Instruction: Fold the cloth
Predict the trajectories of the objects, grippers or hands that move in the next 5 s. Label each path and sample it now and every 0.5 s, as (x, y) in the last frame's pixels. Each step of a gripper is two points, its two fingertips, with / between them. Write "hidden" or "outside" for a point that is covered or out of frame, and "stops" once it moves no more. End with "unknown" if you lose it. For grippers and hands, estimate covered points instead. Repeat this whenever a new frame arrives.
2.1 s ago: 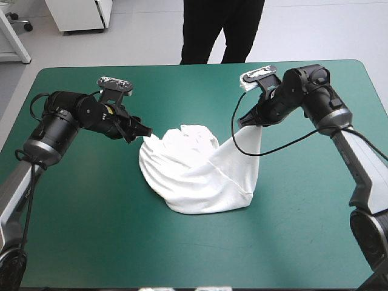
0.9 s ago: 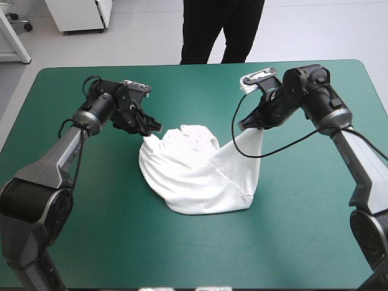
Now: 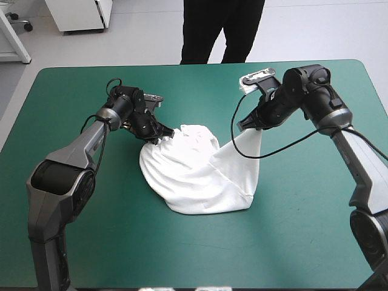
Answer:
white T-shirt: (201, 170) (201, 169) (185, 130) (177, 97) (180, 118) (183, 174) (178, 180) (178, 179) stops
left gripper: (157, 140)/(155, 143) (147, 132)/(146, 135) (116, 92)/(115, 96) (79, 35)/(79, 41) outside (131, 116)/(130, 121) (159, 112)/(157, 115) (162, 105)/(158, 117) (143, 107)/(135, 126) (120, 138)/(112, 161) (105, 179)/(101, 201)
right gripper: (256, 126)/(258, 129) (256, 126)/(258, 129) (276, 85)/(278, 89) (319, 21)/(320, 27) outside (309, 109)/(310, 115) (273, 118)/(275, 122) (265, 105)/(270, 118) (274, 89)/(280, 108) (291, 92)/(298, 115) (291, 110)/(299, 134)

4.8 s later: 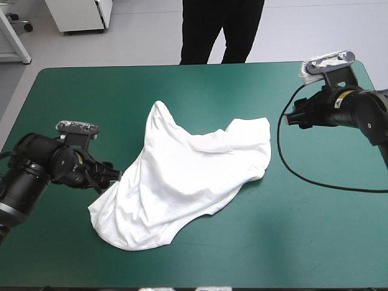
white T-shirt: (176, 177) (176, 177) (176, 177) (176, 177) (176, 177) (177, 177) (178, 177) (183, 157) (173, 127) (176, 134) (206, 170)
left gripper: (112, 164)/(105, 187) (100, 194)/(98, 213) (105, 196)/(101, 210) (105, 202)/(102, 209) (104, 206)/(102, 209) (104, 206)/(102, 209) (104, 206)/(102, 209) (97, 159)/(95, 163) outside outside outside
right gripper: (296, 103)/(304, 127) (286, 117)/(295, 141) (287, 120)/(297, 144) (283, 127)/(294, 151) (262, 137)/(269, 158) (255, 150)/(259, 163) (261, 163)/(263, 169) (265, 131)/(266, 134) outside outside outside

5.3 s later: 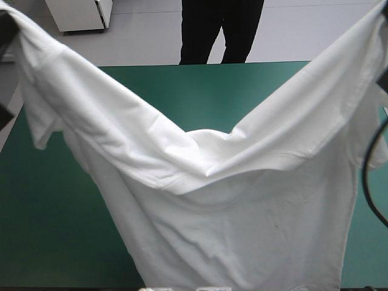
white T-shirt: (219, 167) (209, 167) (211, 167) (210, 171) stops
left gripper: (13, 19)/(15, 27) (118, 35)/(118, 40) (146, 65)/(145, 69) (149, 78)/(145, 88) (146, 90)/(139, 107) (123, 103)/(116, 126) (127, 142)/(120, 164) (131, 181)/(125, 201) (132, 205)/(127, 222) (129, 211)/(126, 221) (127, 216)/(124, 220)
right gripper: outside (299, 29)/(300, 35) (260, 65)/(262, 69) (255, 77)/(258, 88) (257, 81)/(261, 99) (280, 61)/(286, 85) (289, 103)/(297, 127) (298, 144)/(307, 170) (300, 178)/(310, 203) (294, 201)/(303, 223) (290, 221)/(297, 239)

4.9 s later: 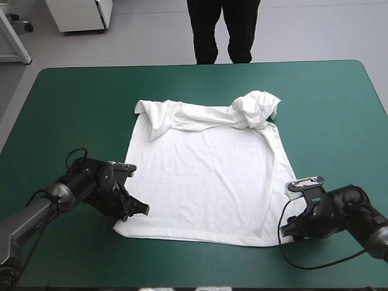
white T-shirt: (210, 173) (210, 173) (209, 172) (207, 152) (196, 138) (201, 113) (207, 97) (212, 85) (217, 73) (214, 115) (210, 154)
left gripper: (127, 216)/(124, 220) (127, 216)/(124, 220) (127, 214)/(124, 218) (109, 163)/(108, 167) (82, 84)/(82, 89) outside outside outside (140, 26)/(139, 30) (134, 118)/(133, 123) (124, 203)/(122, 207)
right gripper: (290, 219)/(298, 240) (291, 225)/(295, 237) (294, 226)/(297, 230) (301, 164)/(302, 169) (334, 90)/(335, 96) outside outside outside (292, 26)/(293, 30) (293, 122)/(294, 126) (297, 206)/(299, 210)

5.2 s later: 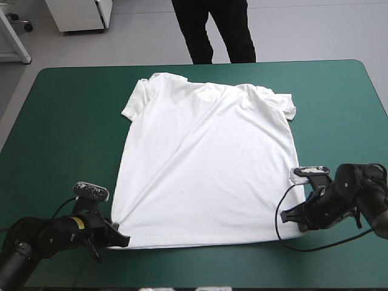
white T-shirt: (209, 164) (207, 180) stops
left gripper: (118, 226)/(116, 230) (112, 245)/(110, 250) (109, 244)/(104, 264) (102, 198)/(97, 220) (105, 133)/(103, 155) (122, 130)/(124, 148) (128, 136)/(128, 152) (128, 148)/(127, 153) stops
right gripper: (301, 226)/(303, 230) (304, 253)/(307, 258) (301, 239)/(305, 257) (308, 187)/(316, 210) (317, 132)/(323, 156) (314, 126)/(320, 150) (311, 125)/(317, 148) (299, 121)/(303, 141) (282, 124)/(285, 141) (278, 136)/(279, 148) (280, 138)/(282, 142)

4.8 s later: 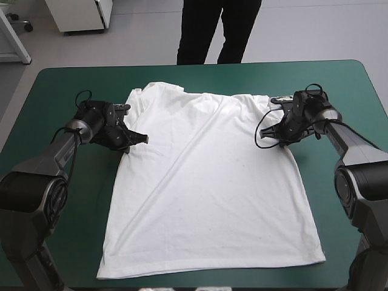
white T-shirt: (209, 183) (209, 180) (207, 168) (209, 143) (213, 121) (214, 105) (210, 75) (213, 115) (213, 149) (213, 161) (213, 164)
left gripper: (129, 149)/(127, 153) (123, 144)/(121, 148) (108, 117)/(107, 121) (93, 82)/(92, 86) (84, 50)/(84, 55) (98, 33)/(98, 38) (113, 34)/(113, 38) (120, 117)/(119, 121) (123, 179)/(121, 183) (114, 178)/(110, 189) (99, 149)/(94, 170)
right gripper: (280, 143)/(282, 147) (281, 129)/(282, 132) (299, 106)/(301, 110) (322, 80)/(323, 85) (337, 54)/(338, 60) (319, 30)/(320, 36) (301, 30)/(302, 35) (298, 115)/(300, 119) (303, 175)/(305, 179) (307, 179)/(311, 189) (308, 159)/(315, 180)

